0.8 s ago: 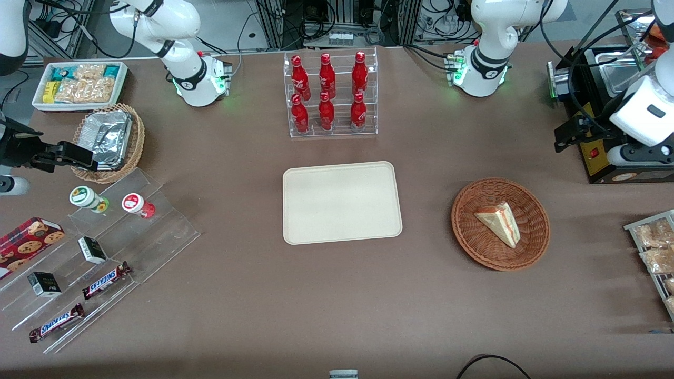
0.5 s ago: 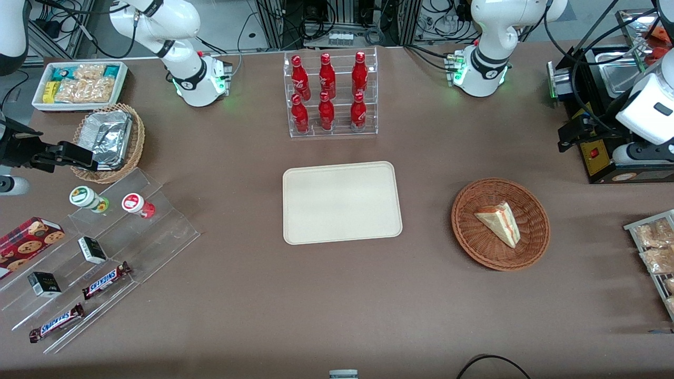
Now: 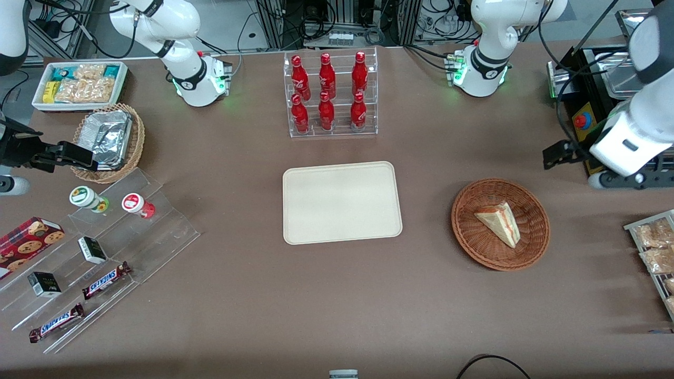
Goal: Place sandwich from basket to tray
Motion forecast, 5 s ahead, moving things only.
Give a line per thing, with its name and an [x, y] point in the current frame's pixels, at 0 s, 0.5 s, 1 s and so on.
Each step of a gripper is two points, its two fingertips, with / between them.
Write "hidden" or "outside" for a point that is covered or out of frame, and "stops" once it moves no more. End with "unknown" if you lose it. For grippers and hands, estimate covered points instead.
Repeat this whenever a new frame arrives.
triangular sandwich: [500, 223] [500, 223] [500, 223] [500, 223] [500, 223] [500, 223] [499, 224] [467, 219] [408, 213] [359, 209] [346, 199]
gripper: [547, 166]/[588, 165] [516, 200]/[548, 190] [500, 208]/[525, 194] [493, 213]/[515, 198] [489, 219]/[510, 204] [491, 220]/[504, 210] [500, 223]/[507, 218] [472, 206]/[477, 203] [402, 197]/[408, 196] [355, 194]/[360, 194] [343, 185]/[347, 185]

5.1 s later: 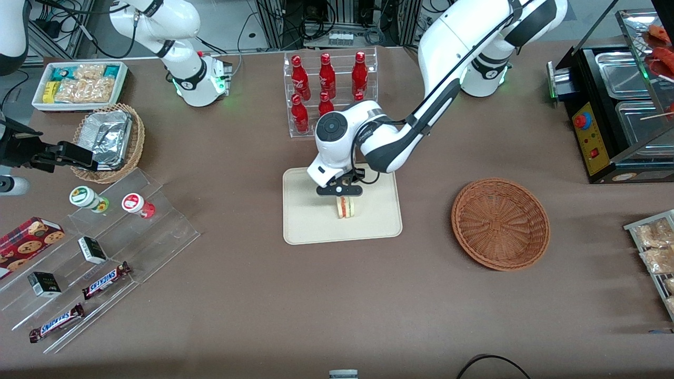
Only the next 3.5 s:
gripper: [342, 184]/[347, 184] [340, 181]/[344, 181] [332, 183]/[355, 182] [335, 186]/[366, 179] [379, 189]/[413, 180] [451, 173]/[490, 167] [508, 163]/[549, 160] [544, 147]/[585, 146]

